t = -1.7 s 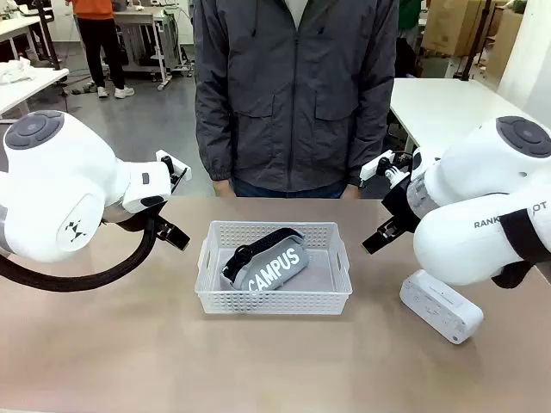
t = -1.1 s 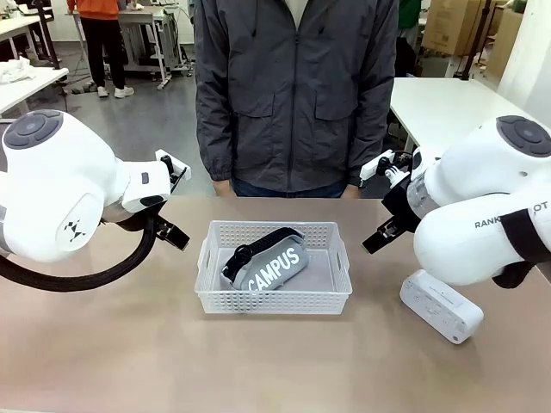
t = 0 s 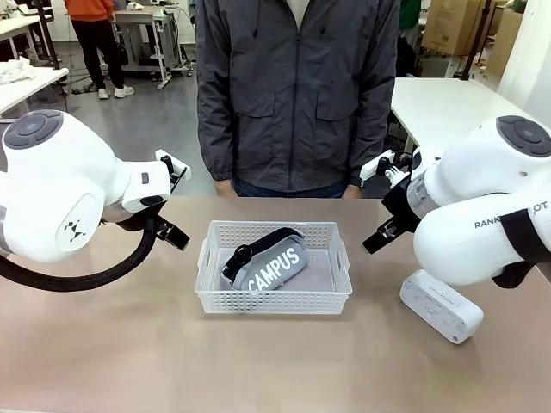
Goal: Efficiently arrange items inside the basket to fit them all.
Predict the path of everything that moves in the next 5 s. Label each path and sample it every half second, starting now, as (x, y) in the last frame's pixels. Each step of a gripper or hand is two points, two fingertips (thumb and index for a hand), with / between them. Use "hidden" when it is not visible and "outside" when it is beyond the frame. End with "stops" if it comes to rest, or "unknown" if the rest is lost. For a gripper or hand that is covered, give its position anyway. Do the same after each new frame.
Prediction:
grey CAMPUS pouch with black strap: (266, 262) (266, 262) (266, 262) (266, 262) (267, 262) (295, 262) (317, 261) stops
hand on the left: (236, 201)/(229, 212) (236, 201)/(229, 211) (237, 200)/(229, 210) (247, 225)/(226, 238) (260, 256)/(223, 274) (294, 253)/(275, 281) (311, 235)/(306, 267) (257, 177)/(255, 189) (215, 195)/(209, 208) (206, 200)/(200, 211) (209, 200)/(203, 211)
hand on the right: (342, 202)/(347, 213) (341, 201)/(347, 213) (341, 201)/(346, 212) (313, 212)/(317, 227) (278, 227)/(281, 247) (292, 222)/(302, 245) (305, 208)/(317, 230) (314, 176)/(312, 183) (321, 199)/(327, 210) stops
robot's left gripper: (183, 245)/(154, 226) (185, 245)/(155, 226) (193, 220)/(171, 212) (68, 159)/(76, 188) outside outside stops
robot's right gripper: (393, 228)/(364, 248) (392, 231)/(363, 250) (392, 236)/(358, 231) (450, 189)/(446, 150) outside outside outside outside outside outside outside

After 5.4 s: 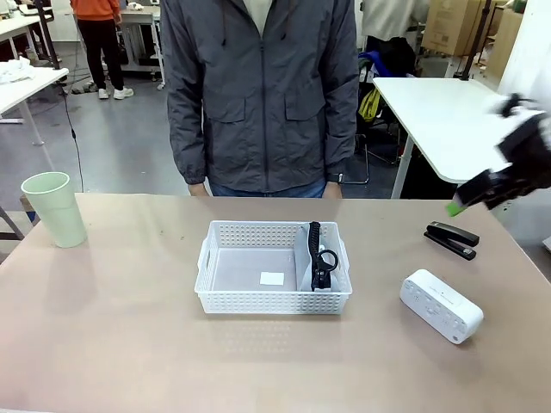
hand on the left: (209, 200)/(202, 211) (227, 199)/(220, 210) (233, 198)/(226, 209) stops
hand on the right: (322, 201)/(328, 213) (332, 201)/(338, 213) (336, 201)/(342, 213) stops
robot's right gripper: (488, 208)/(452, 210) (463, 207)/(425, 217) (459, 221)/(421, 233) (459, 254)/(422, 265) (470, 282)/(429, 286) (476, 291)/(431, 292) (461, 266)/(431, 286) (446, 260)/(425, 286) (442, 283)/(422, 310) (444, 305)/(424, 330) (443, 309)/(422, 329)

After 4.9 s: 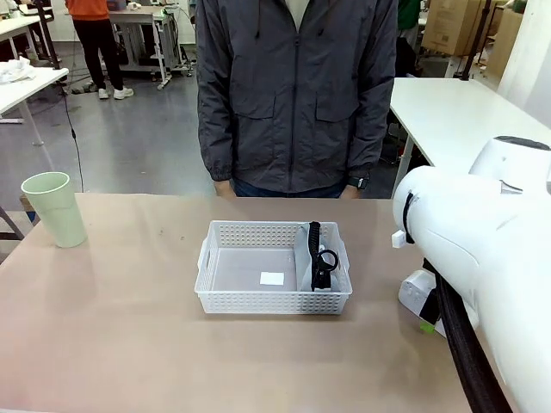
white power strip: (440, 306) (440, 307) (439, 308) (439, 300) (434, 250) (430, 257) (388, 234) (316, 215) (290, 228) (276, 248) (263, 268)
robot's right gripper: (445, 308)/(423, 330) (432, 316)/(423, 322) (436, 312)/(421, 321) (435, 309)/(417, 306) (427, 262)/(410, 244) (424, 270)/(407, 252) (388, 247)/(369, 234) (310, 221)/(287, 209) (280, 242)/(258, 244) (264, 260)/(245, 266) (268, 268)/(250, 277)

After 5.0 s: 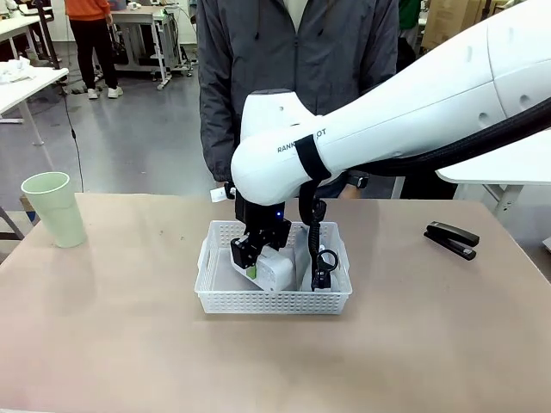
white power strip: (263, 268) (262, 268) (262, 269) (262, 269) (262, 268) (267, 267) (288, 265) stops
hand on the left: (237, 200)/(230, 211) (237, 200)/(230, 211) (237, 200)/(231, 211) (239, 210)/(232, 224) (242, 226)/(234, 247) (248, 238)/(241, 264) (268, 232)/(270, 259) (248, 185)/(249, 196) (213, 196)/(207, 206) (203, 199)/(197, 210) (208, 199)/(202, 210)
hand on the right: (338, 202)/(344, 213) (339, 202)/(345, 213) (339, 202)/(345, 213) (316, 209)/(322, 225) (276, 221)/(284, 245) (247, 229)/(257, 262) (259, 223)/(274, 262) (277, 185)/(280, 209) (314, 198)/(320, 209) (313, 200)/(319, 211) (317, 200)/(323, 211)
robot's right gripper: (268, 268)/(250, 277) (271, 265)/(245, 279) (276, 257)/(244, 273) (336, 246)/(297, 248) (458, 281)/(440, 252) (519, 278)/(524, 236) (509, 281)/(510, 240) (514, 282)/(515, 241) (514, 282)/(515, 241) (508, 275)/(499, 236) (475, 226)/(440, 201)

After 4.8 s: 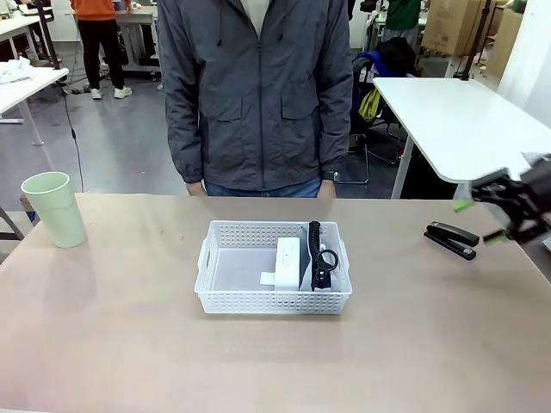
hand on the left: (207, 199)/(201, 210) (210, 199)/(203, 211) (218, 198)/(211, 209) (232, 199)/(225, 210) stops
hand on the right: (317, 200)/(323, 212) (318, 200)/(324, 211) (322, 201)/(328, 212) (336, 201)/(342, 213) stops
robot's right gripper: (482, 243)/(455, 210) (502, 216)/(459, 204) (496, 216)/(458, 216) (491, 220)/(453, 218) (488, 216)/(450, 215) (471, 202)/(440, 210) (466, 211)/(437, 221) (464, 223)/(437, 233) (453, 230)/(428, 241) (454, 231)/(430, 243) (454, 236)/(436, 246)

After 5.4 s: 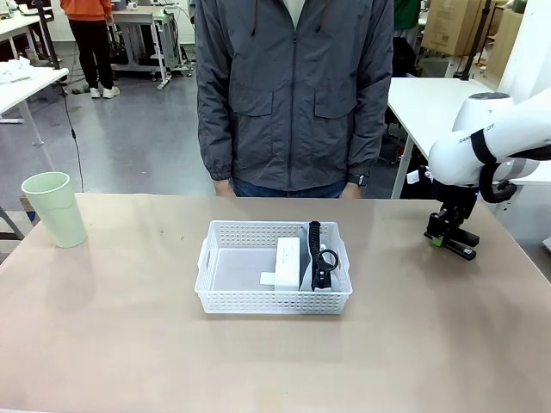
black stapler: (452, 240) (454, 239) (459, 234) (467, 231) (471, 230) (443, 219) (382, 198) (319, 188) (275, 208) (270, 215) (264, 223)
robot's right gripper: (448, 239)/(440, 244) (449, 237)/(440, 242) (450, 236)/(441, 241) (476, 228)/(461, 229) (467, 234)/(449, 229) (465, 233)/(447, 227) (403, 183)/(386, 180) (308, 187)/(290, 184) (277, 209)/(260, 209) (279, 208)/(262, 208) (253, 241)/(235, 244)

